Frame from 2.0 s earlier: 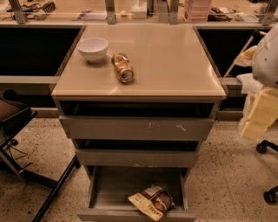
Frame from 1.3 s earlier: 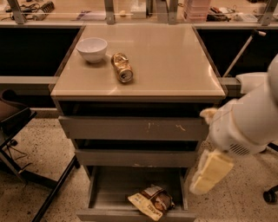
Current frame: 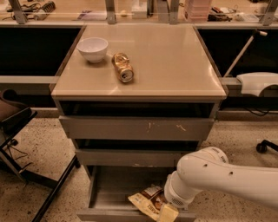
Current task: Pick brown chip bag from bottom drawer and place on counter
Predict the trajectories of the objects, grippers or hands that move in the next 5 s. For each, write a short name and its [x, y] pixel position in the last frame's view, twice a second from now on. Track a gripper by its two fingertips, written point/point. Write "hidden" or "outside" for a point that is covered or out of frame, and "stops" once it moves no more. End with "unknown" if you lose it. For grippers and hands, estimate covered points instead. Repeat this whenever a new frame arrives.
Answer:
robot gripper with yellow fingers: [160, 220]/[168, 178] [154, 217]/[167, 176] [147, 212]/[166, 175] [146, 215]/[166, 178] [140, 220]/[161, 191] [137, 220]/[158, 201] [138, 220]/[158, 200] [139, 216]/[159, 199] [140, 213]/[159, 197] [145, 208]/[152, 202] [144, 206]/[149, 202]

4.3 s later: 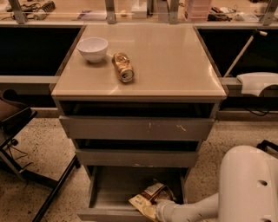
brown chip bag: [153, 199] [154, 199] [154, 199] [146, 201] [137, 194] [137, 178] [137, 172] [156, 160] [176, 148] [178, 131] [179, 113]
grey drawer: [137, 195] [137, 195] [137, 196] [137, 201] stops
robot gripper with yellow fingers: [145, 209]/[154, 201] [145, 207]/[150, 202] [143, 205]/[148, 201] [138, 200]/[142, 196] [133, 190]/[136, 187] [135, 173]/[138, 170] [136, 167]/[139, 164] [157, 156]/[160, 152] [178, 144]/[181, 140] [180, 125]/[184, 120] [183, 105]/[188, 100]

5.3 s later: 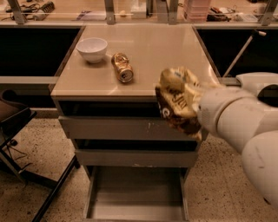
brown chip bag: [180, 102] [179, 93] [183, 82] [209, 55] [222, 23] [182, 19] [183, 20] [183, 24] [182, 32] [184, 37] [184, 39]
robot gripper with yellow fingers: [185, 92]/[190, 86] [185, 83]/[190, 77] [189, 71]/[194, 65] [217, 40]/[222, 35] [233, 0]/[236, 0] [191, 0]/[195, 0] [181, 0]/[185, 0] [181, 4]/[185, 0] [180, 17]/[183, 12] [181, 26]/[185, 20] [180, 31]/[186, 20]

